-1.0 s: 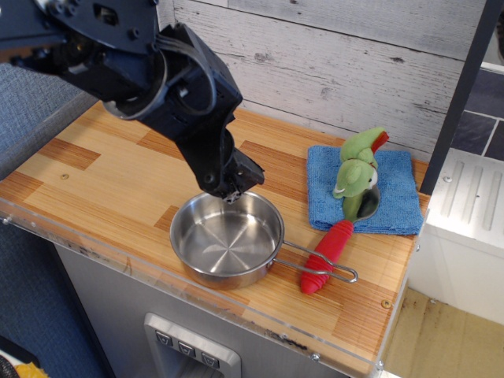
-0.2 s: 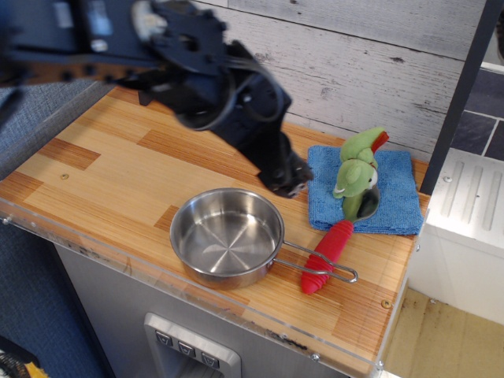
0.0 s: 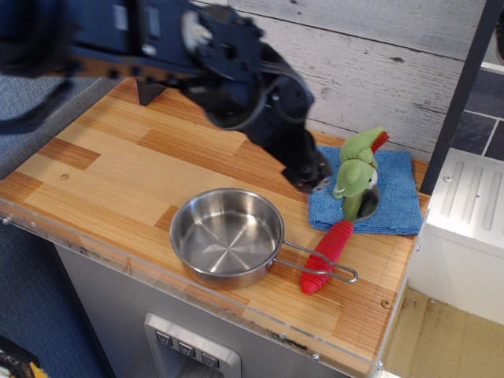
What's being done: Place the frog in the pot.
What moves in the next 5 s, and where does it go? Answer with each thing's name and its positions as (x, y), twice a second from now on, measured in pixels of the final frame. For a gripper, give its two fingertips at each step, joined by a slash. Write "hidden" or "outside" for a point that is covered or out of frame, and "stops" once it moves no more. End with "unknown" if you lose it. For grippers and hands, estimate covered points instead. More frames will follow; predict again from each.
green plush frog: (358, 162) (358, 162) (358, 162) (358, 162) (358, 161) (335, 137) (262, 130) (210, 167) (205, 217) (203, 235) (199, 236)
black robot gripper: (313, 191)/(296, 178) (345, 178)/(326, 163) (377, 166)/(355, 147) (374, 163)/(354, 146) (370, 159)/(353, 145) (351, 131)/(329, 115) (284, 125)/(261, 107) (235, 170)/(213, 151) (228, 218)/(207, 198) (225, 237)/(206, 217) (224, 250)/(191, 209)

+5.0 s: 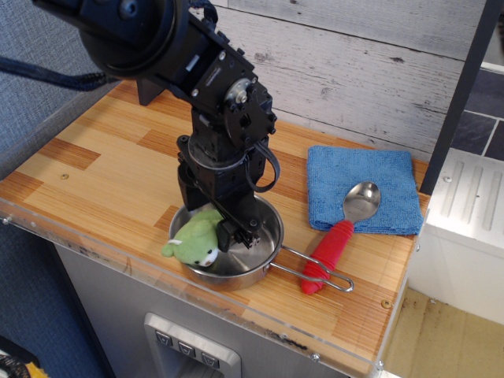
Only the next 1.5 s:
green plush frog: (199, 236) (214, 243) (238, 246) (238, 246)
black robot gripper: (224, 250)/(191, 209) (247, 224)/(209, 177) (276, 152)/(234, 104) (277, 145)/(234, 97)

